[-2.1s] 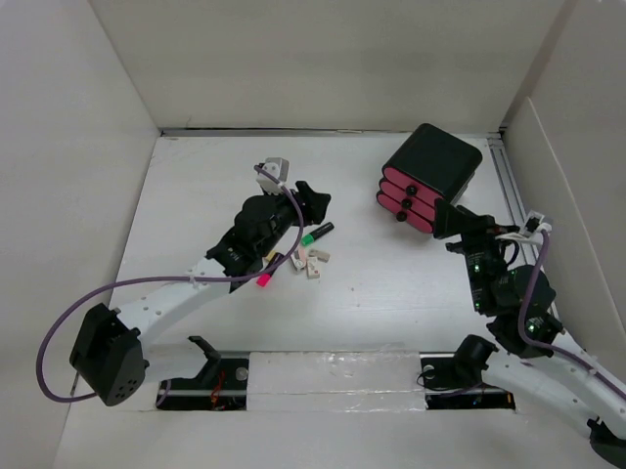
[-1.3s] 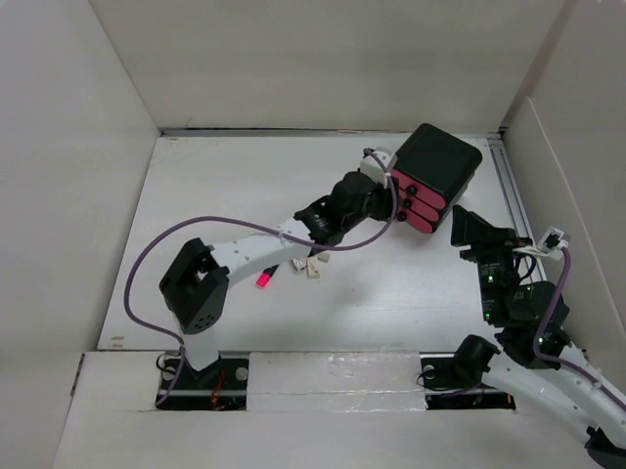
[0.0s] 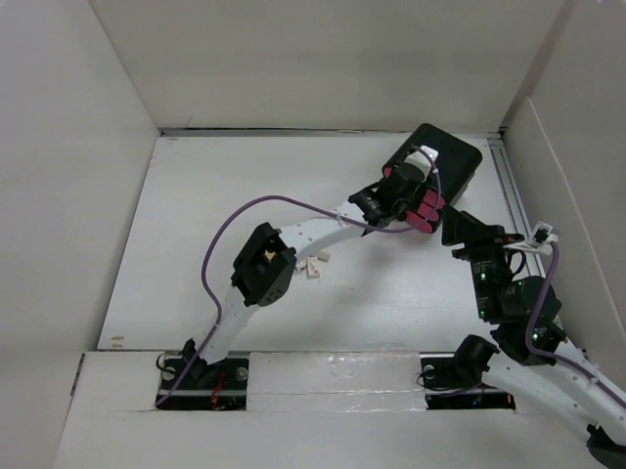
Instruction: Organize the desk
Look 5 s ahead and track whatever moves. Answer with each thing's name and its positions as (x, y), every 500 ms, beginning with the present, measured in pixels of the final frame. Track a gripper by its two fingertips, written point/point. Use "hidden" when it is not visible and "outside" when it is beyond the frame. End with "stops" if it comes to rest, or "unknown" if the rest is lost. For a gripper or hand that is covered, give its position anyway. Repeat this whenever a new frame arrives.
pink top drawer: (429, 168) (426, 172) (420, 180) (412, 190) (409, 192) stops
robot's left gripper: (405, 188)/(415, 193) (407, 190)/(413, 193) (395, 202)/(400, 205) (384, 210)/(390, 213) (376, 207)/(394, 216) (349, 203)/(374, 211) (304, 252)/(314, 251) (308, 269)/(316, 268) (311, 269)/(320, 269) (316, 265)/(322, 264) (368, 213)/(374, 213)
robot's right gripper: (446, 202)/(460, 209) (445, 202)/(459, 208) (440, 202)/(455, 208) (437, 203)/(452, 209) (435, 203)/(451, 209) (436, 203)/(451, 208) (421, 206)/(427, 207) (414, 205)/(425, 207) (410, 206)/(421, 207) (407, 206)/(419, 207) (415, 205)/(425, 206)

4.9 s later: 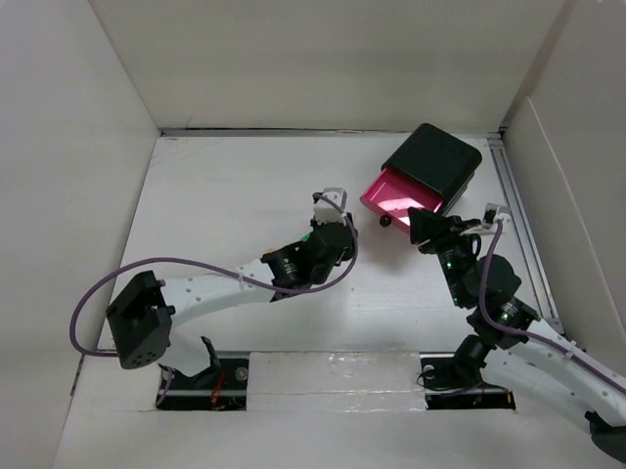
small pink and white stapler: hidden hidden (298, 259) hidden hidden hidden hidden (379, 186) (402, 200) (405, 222) (405, 223)
robot's left gripper: (347, 230)/(353, 230) (394, 193)/(400, 194) (388, 190)/(408, 194) (305, 226)/(324, 224) (289, 264)/(310, 261) (295, 257)/(306, 254) (297, 254)/(305, 252) (357, 195)/(365, 195) (402, 201)/(409, 203) (405, 197)/(423, 200) (369, 198)/(376, 200)
robot's right gripper: (410, 205)/(421, 207) (426, 203)/(436, 206) (426, 203)/(436, 206) (417, 204)/(428, 206) (410, 205)/(421, 207) (409, 205)/(420, 207) (409, 205)/(420, 207) (413, 205)/(424, 207) (431, 206)/(441, 209) (431, 206)/(440, 209) (431, 207)/(431, 207)

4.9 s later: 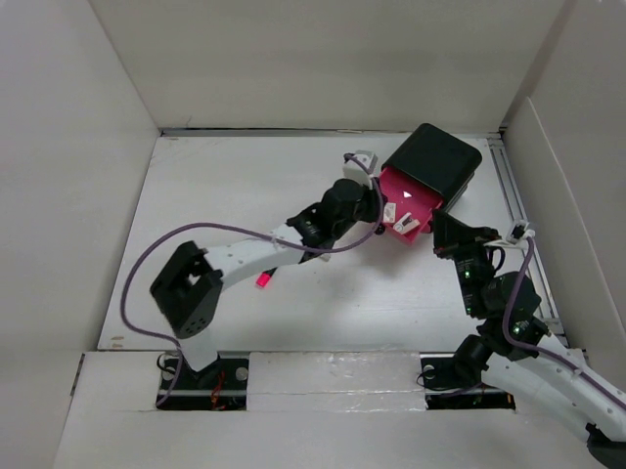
pink top drawer: (401, 202) (401, 202) (401, 201) (405, 198) (410, 191) (418, 183) (424, 173) (429, 163) stops
white eraser with red label: (389, 212) (389, 212) (388, 210) (393, 207) (399, 198) (405, 190) hidden hidden hidden hidden hidden
small pink and white stapler: (405, 223) (404, 223) (403, 222) (407, 217) (414, 209) (421, 201) hidden hidden hidden hidden hidden
robot's left gripper: (380, 197)/(385, 198) (356, 236)/(372, 243) (371, 232)/(378, 235) (380, 231)/(381, 232) (392, 219)/(393, 219) (405, 209)/(406, 209) (410, 195)/(412, 195) (414, 191)/(419, 192) (409, 194)/(424, 198) (388, 191)/(403, 195) (387, 198)/(404, 206)
robot's right gripper: (435, 207)/(435, 207) (415, 208)/(424, 210) (414, 207)/(424, 209) (410, 208)/(421, 210) (411, 208)/(421, 210) (414, 208)/(424, 209) (417, 207)/(427, 209) stops

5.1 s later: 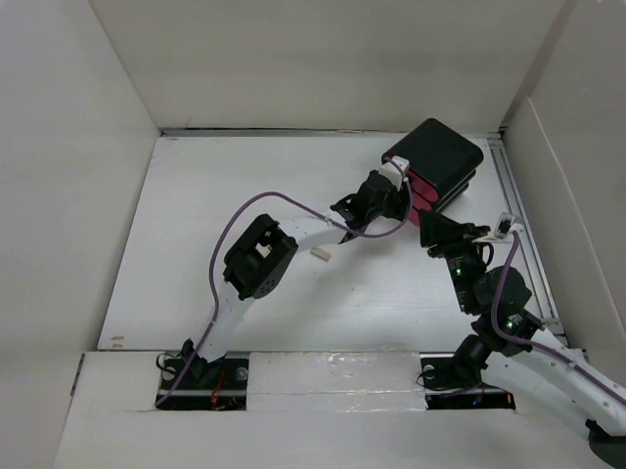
pink middle drawer: (424, 177) (424, 177) (417, 185) (400, 199) (395, 204) stops
robot's left gripper: (389, 195)/(406, 202) (395, 190)/(406, 195) (394, 197)/(400, 200) (373, 216)/(378, 218) (365, 218)/(379, 224) (342, 211)/(366, 218) (307, 222)/(332, 226) (308, 228)/(324, 232) (310, 229)/(315, 230) (330, 193)/(335, 193) (380, 186)/(384, 187)
robot's right gripper: (420, 207)/(428, 209) (421, 207)/(430, 208) (419, 207)/(428, 209) (418, 208)/(427, 209) (417, 208)/(426, 209) (416, 208)/(425, 209) (410, 209)/(417, 210) stops

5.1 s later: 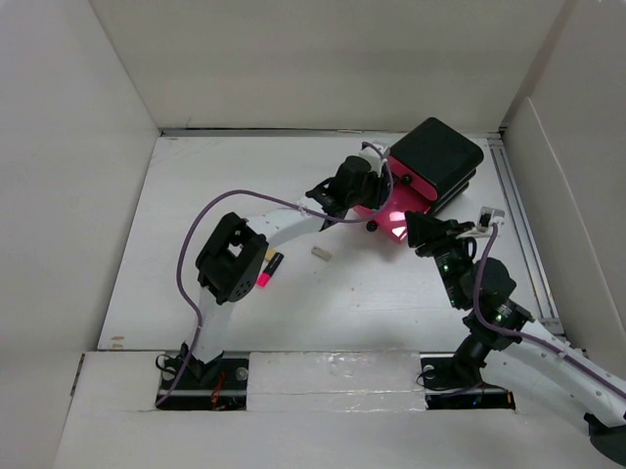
robot's left gripper: (381, 192)/(386, 193) (369, 191)/(386, 197) (321, 189)/(343, 193) (250, 259)/(277, 252) (262, 273)/(285, 269) (276, 267)/(281, 266) (297, 268)/(302, 268) (366, 207)/(371, 207) (370, 208)/(375, 209) (384, 207)/(389, 208) (393, 207)/(404, 208)

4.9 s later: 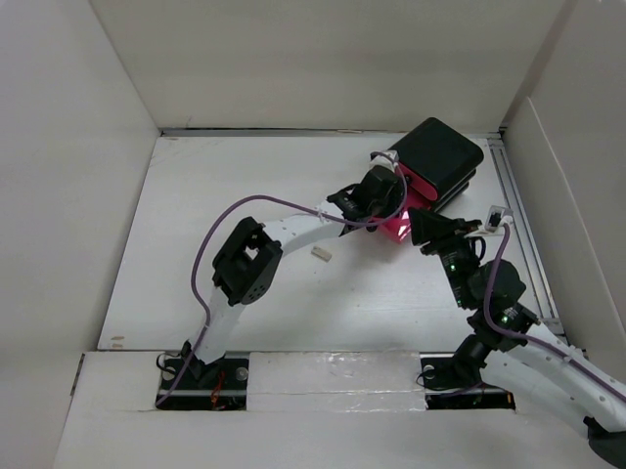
pink middle drawer: (394, 205) (394, 205) (395, 205) (402, 201) (404, 199) (408, 195) (417, 186) (428, 176) stops
green-capped highlighter: hidden (378, 204) (379, 204) (384, 200) (386, 199) (390, 195) hidden hidden hidden hidden hidden
pink-capped highlighter: hidden (396, 217) (397, 216) (402, 213) (403, 212) (405, 208) (414, 200) hidden hidden hidden hidden
robot's left gripper: (395, 206)/(401, 206) (374, 215)/(384, 216) (355, 226)/(363, 226) (373, 224)/(380, 226) (372, 224)/(382, 227) (378, 220)/(383, 222) (392, 205)/(397, 207) (406, 191)/(415, 194) (398, 200)/(416, 204) (404, 191)/(420, 195) (399, 205)/(411, 208)

